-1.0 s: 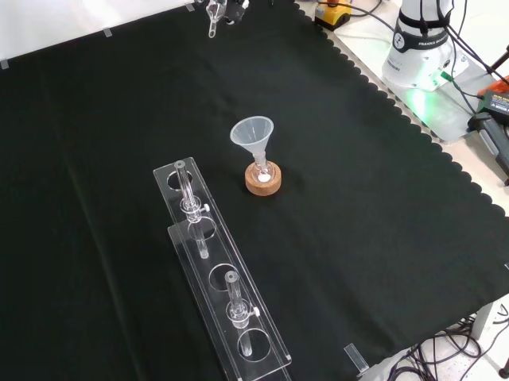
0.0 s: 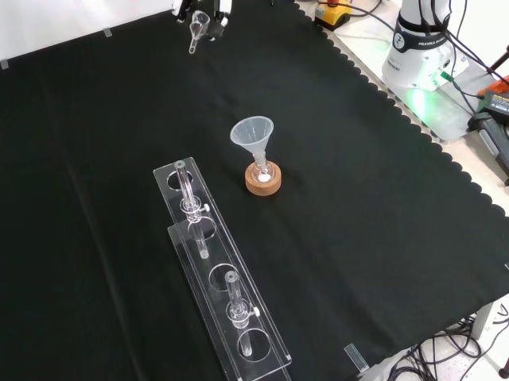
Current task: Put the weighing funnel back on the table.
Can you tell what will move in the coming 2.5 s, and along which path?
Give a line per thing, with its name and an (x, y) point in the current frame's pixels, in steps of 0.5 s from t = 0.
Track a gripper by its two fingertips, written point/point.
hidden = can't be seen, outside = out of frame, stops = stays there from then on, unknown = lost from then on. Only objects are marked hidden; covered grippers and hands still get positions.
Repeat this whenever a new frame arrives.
glass weighing funnel: (198, 29) (197, 49) (196, 69) (202, 93) (208, 104) (208, 106)
robot gripper: (194, 29)/(210, 36) (193, 49)/(208, 56) (192, 69)/(207, 75) (197, 94)/(212, 99) (202, 105)/(217, 110) (200, 106)/(218, 110)

